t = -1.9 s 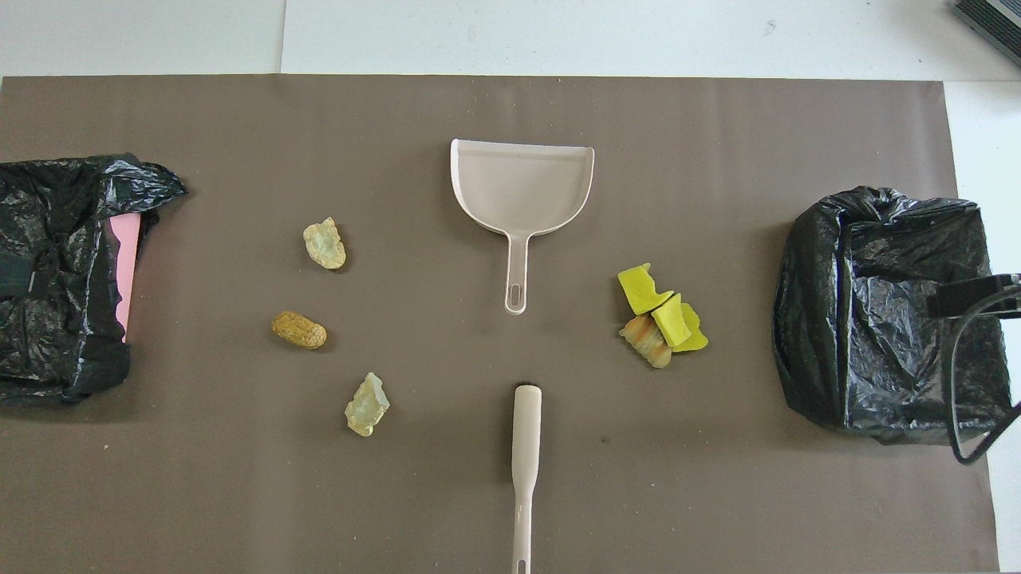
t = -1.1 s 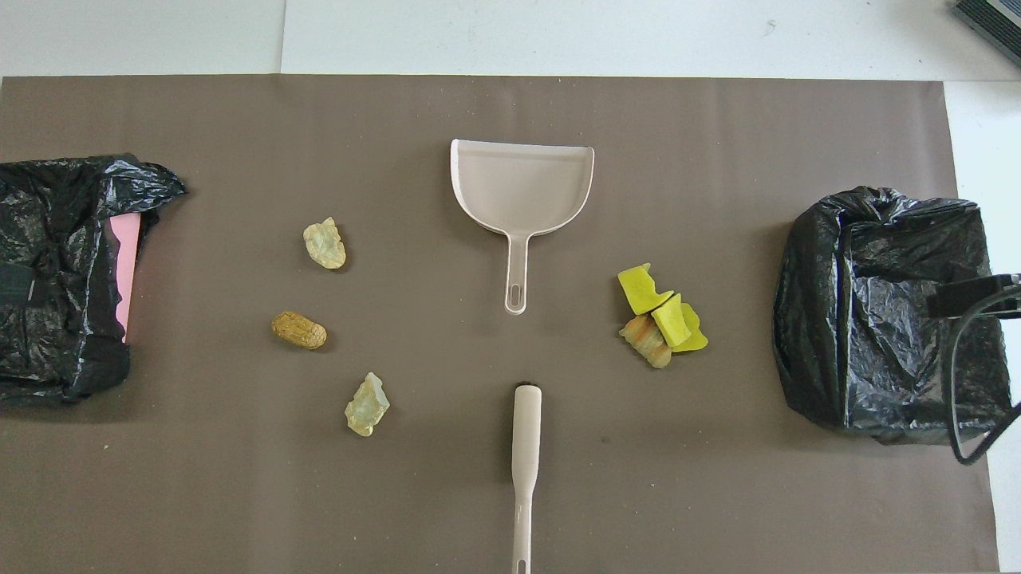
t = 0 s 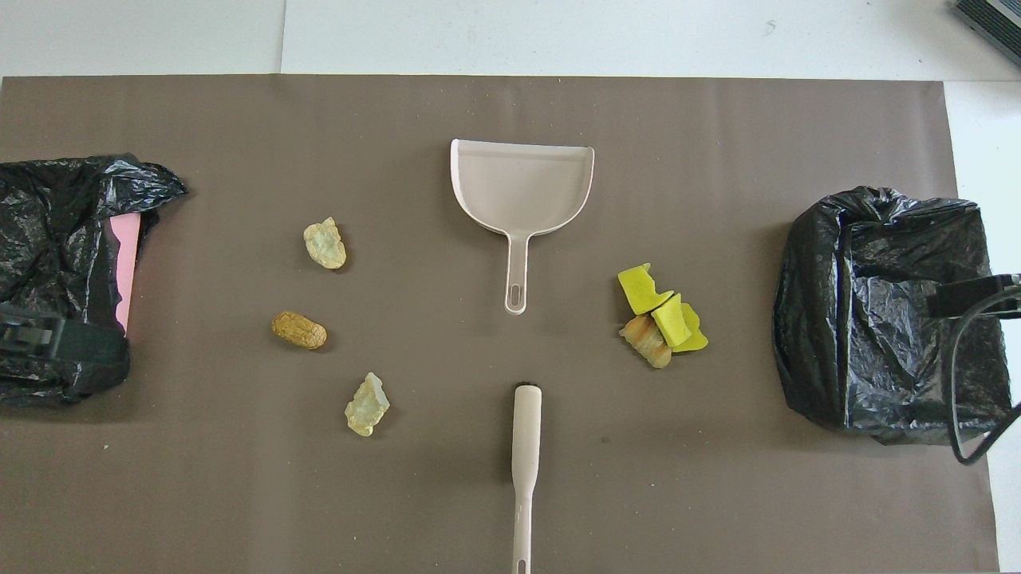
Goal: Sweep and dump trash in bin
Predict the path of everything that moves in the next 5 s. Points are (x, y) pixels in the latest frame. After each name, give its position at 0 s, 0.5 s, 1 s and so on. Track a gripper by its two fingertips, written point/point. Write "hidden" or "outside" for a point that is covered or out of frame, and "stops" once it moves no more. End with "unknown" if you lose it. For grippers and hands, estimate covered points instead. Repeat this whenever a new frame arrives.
beige hand brush: (525, 472) (525, 472) (525, 472) (525, 472) (525, 472) (525, 472) (525, 472) (525, 472) (528, 472) (449, 421) (320, 299)
left gripper: (121, 340)/(120, 356) (360, 428)/(358, 444) (475, 526)/(503, 528) (503, 550)/(538, 550) (506, 552)/(541, 552) (508, 552)/(537, 552) (512, 552)/(529, 552) (513, 553)/(530, 553) (514, 553)/(530, 553) (440, 499)/(456, 499) (312, 377)/(328, 377)
right gripper: (930, 295)/(932, 311) (930, 295)/(932, 311) (930, 295)/(932, 311) (930, 295)/(932, 311) (930, 295)/(932, 311) (930, 295)/(932, 311) (930, 295)/(932, 311) (930, 295)/(932, 311) (931, 295)/(933, 311) (912, 296)/(913, 312) (711, 262)/(711, 280)

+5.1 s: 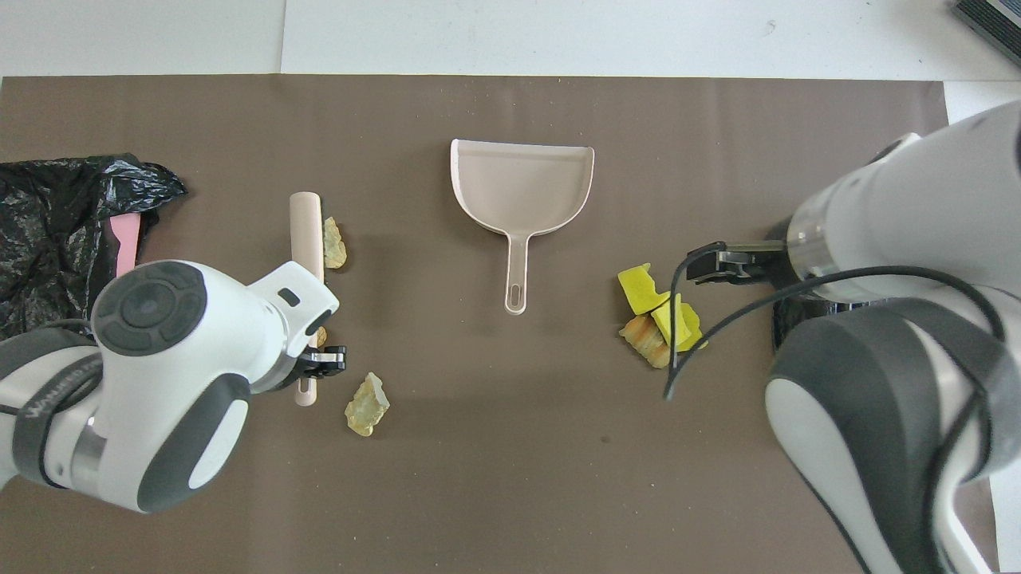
beige dustpan: (522, 201) (522, 201) (522, 201) (522, 201) (533, 204) (533, 203) (536, 296) (526, 332) (520, 352) stops
beige hand brush: (306, 285) (275, 217) (271, 217) (281, 254) (305, 293) (246, 293) (181, 351) (231, 360) (262, 366) (400, 380) (375, 404)
pale yellow food piece: (325, 244) (325, 244) (325, 244) (335, 255) (375, 301) (375, 301) (375, 301) (375, 301) (377, 302) (457, 321) (484, 331)
brown nugget: (298, 330) (298, 330) (298, 330) (298, 330) (298, 330) (298, 330) (298, 330) (302, 330) (308, 331) (441, 362) (463, 372)
left gripper: (298, 364)/(314, 364) (244, 286)/(260, 291) (226, 279)/(241, 286) (221, 297)/(232, 309) (235, 332)/(246, 345) (174, 349)/(185, 361) (159, 416)/(175, 420) (211, 424)/(227, 428) (243, 429)/(259, 433) (368, 447)/(384, 454) (362, 475)/(378, 477)
right gripper: (688, 258)/(688, 276) (560, 258)/(532, 260) (534, 260)/(505, 260) (527, 260)/(508, 260) (538, 265)/(520, 265) (556, 261)/(541, 266) (624, 311)/(619, 327) (614, 334)/(613, 350) (609, 346)/(609, 362) (603, 351)/(600, 367) (603, 351)/(600, 367)

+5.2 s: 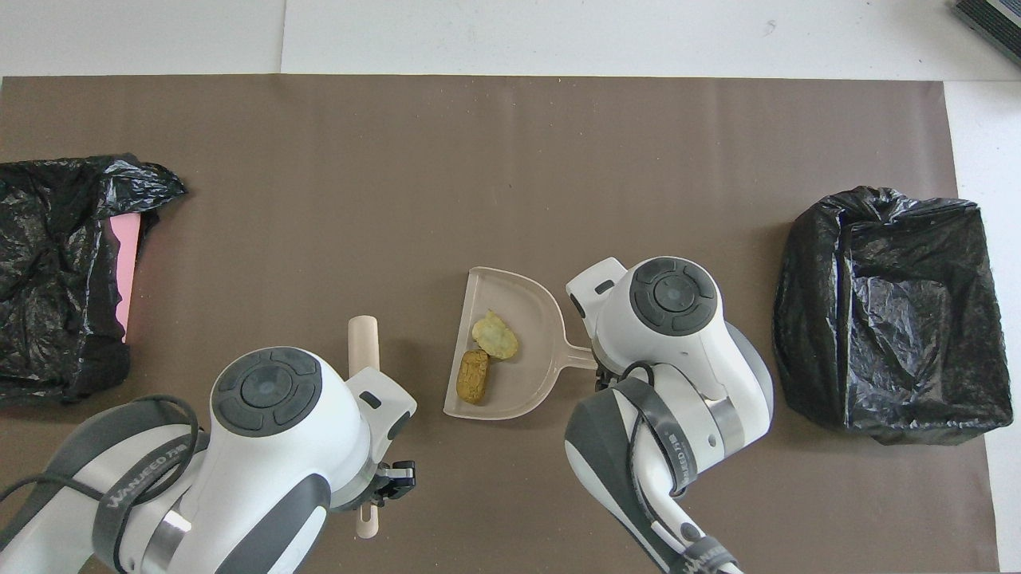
beige dustpan: (517, 346) (517, 346) (517, 346) (517, 346) (517, 346) (517, 346) (517, 346) (566, 320) (714, 260) (796, 272) (939, 301)
beige hand brush: (365, 413) (324, 448) (347, 434) (421, 377) (477, 352) (476, 349) (432, 386) (428, 421) (466, 487) (472, 502) (481, 502)
pale yellow food piece: (495, 335) (495, 335) (495, 335) (499, 333) (526, 320) (526, 320) (527, 320) (572, 294) (727, 236) (807, 245) (953, 274)
brown nugget: (472, 376) (472, 376) (472, 376) (479, 377) (506, 381) hidden (506, 381) (547, 355) (684, 298) (763, 310) (914, 343)
pale bread chunk with crust: hidden (375, 408) (384, 401) (446, 360) (496, 343) (496, 343) (497, 342) (536, 318) (677, 255) (753, 266) (897, 299)
left gripper: (359, 486)/(375, 486) (346, 513)/(361, 505) (386, 491)/(399, 480) (447, 441)/(460, 432) (486, 426)/(502, 423) (483, 423)/(499, 420) (432, 457)/(448, 455) (428, 496)/(444, 495) (469, 564)/(485, 563) outside outside
right gripper: (603, 351)/(600, 367) (603, 352)/(600, 368) (603, 352)/(600, 368) (603, 352)/(600, 368) (603, 352)/(600, 368) (603, 352)/(600, 368) (604, 352)/(600, 368) (656, 335)/(653, 352) (839, 302)/(831, 321) (930, 316)/(922, 335) outside

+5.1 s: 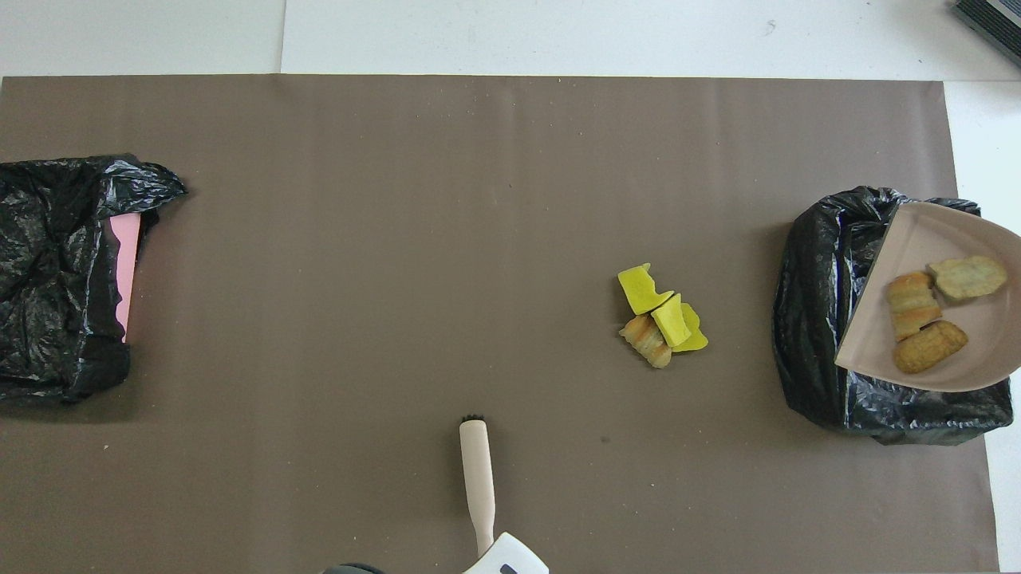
beige dustpan: (954, 305) (996, 328) (1007, 316) (977, 301) (902, 268) (847, 258) (661, 241) (489, 234) (465, 235) stops
pale yellow food piece: (968, 277) (882, 298) (885, 301) (885, 301) hidden hidden hidden (885, 301) stops
brown nugget: (930, 346) (893, 376) stops
pale bread chunk with crust: (913, 303) (862, 335) (860, 335) (860, 335) hidden hidden hidden (860, 335) stops
left gripper: outside outside (491, 419)/(491, 434) (439, 374)/(439, 389) (310, 266)/(310, 283) (242, 257)/(241, 274) (99, 250)/(97, 268) (72, 265)/(70, 282) (63, 263)/(61, 281) (69, 281)/(67, 299) (74, 296)/(73, 313)
right gripper: outside outside outside outside outside outside (717, 311)/(699, 321) (500, 300)/(483, 301) (477, 306)/(457, 306) (481, 316)/(464, 322) (476, 376)/(465, 390)

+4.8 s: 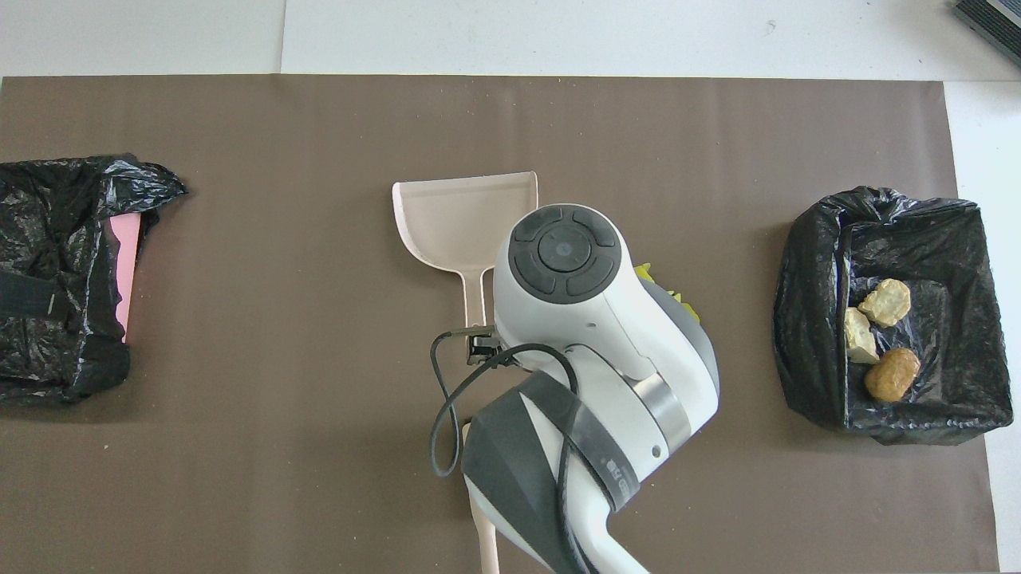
beige dustpan: (467, 234) (467, 234) (467, 234) (467, 234) (467, 234) (467, 234) (467, 234) (464, 243) (457, 262) (454, 272) (451, 298)
beige hand brush: (483, 502) (483, 502) (483, 502) (483, 502) (483, 502) (481, 501) (484, 499) (552, 462) (700, 379) (757, 346) (730, 350)
left gripper: (73, 297)/(72, 314) (78, 293)/(76, 311) (323, 266)/(320, 284) (444, 266)/(442, 284) (461, 286)/(486, 287) (464, 294)/(486, 293) (466, 295)/(484, 293) (449, 297)/(465, 299) (412, 303)/(425, 312) (397, 307)/(408, 320) (392, 324)/(401, 339)
right gripper: (475, 335)/(472, 354) (479, 463)/(450, 466) (501, 569)/(469, 569) outside outside outside outside outside (788, 405)/(772, 410) (786, 407)/(770, 411) (758, 408)/(742, 412)

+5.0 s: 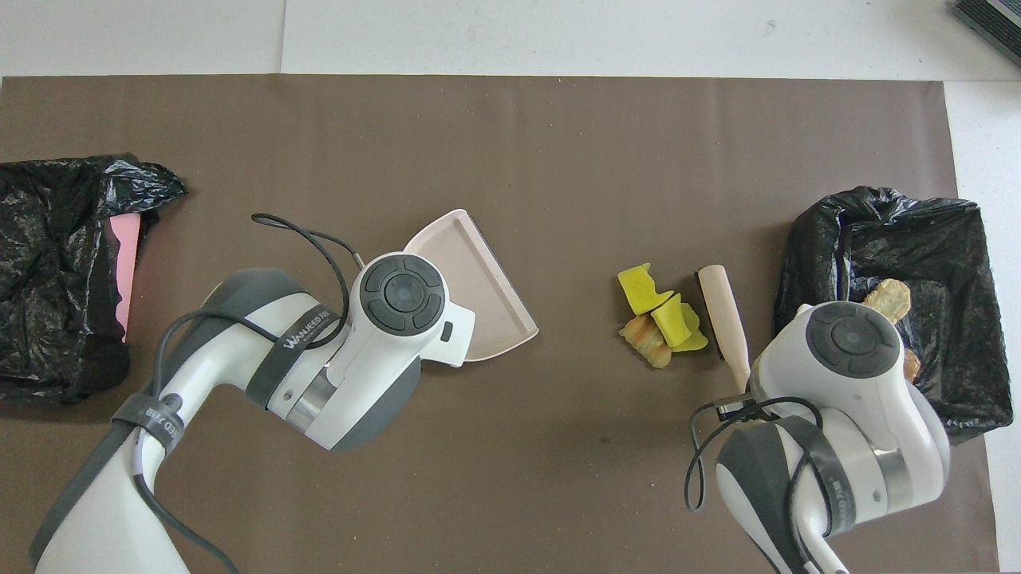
beige dustpan: (450, 297) (475, 335) (475, 343) (474, 348) (469, 364) (463, 376) (452, 370) (422, 337) (395, 319) (162, 262) (22, 276)
beige hand brush: (734, 349) (620, 383) (581, 381) (610, 352) (648, 323) (606, 354) (582, 392) (641, 369) (651, 368) (573, 421) (544, 444)
striped croissant piece: (646, 341) (559, 361) (497, 384) (493, 387) (493, 403) (488, 415) hidden (421, 373) (406, 364) (193, 313) hidden
notched yellow sponge piece: (643, 289) (590, 295) (555, 291) (552, 293) (552, 295) (531, 303) (474, 311) (445, 277) (422, 256) (186, 195) hidden
small yellow-green sponge piece: (670, 320) (585, 348) (496, 344) (487, 339) (482, 349) hidden hidden (420, 320) (405, 309) (181, 256) hidden
yellow sponge piece: (689, 328) (599, 359) (528, 359) (525, 362) (518, 375) (513, 388) (501, 383) (468, 351) (445, 332) (229, 274) (51, 284)
left gripper: (391, 324)/(400, 338) (412, 346)/(416, 362) (412, 355)/(416, 370) (411, 363)/(417, 379) (408, 384)/(416, 400) (403, 395)/(411, 411) (390, 387)/(398, 403) (350, 354)/(357, 372) (313, 339)/(319, 356) outside outside
right gripper: (763, 407)/(747, 411) (641, 437)/(625, 440) (601, 428)/(585, 432) (635, 397)/(620, 403) (684, 366)/(670, 374) (639, 394)/(625, 403) (615, 428)/(600, 437) (669, 416)/(652, 423) (672, 419)/(655, 423) (586, 483)/(570, 484) (555, 510)/(539, 511)

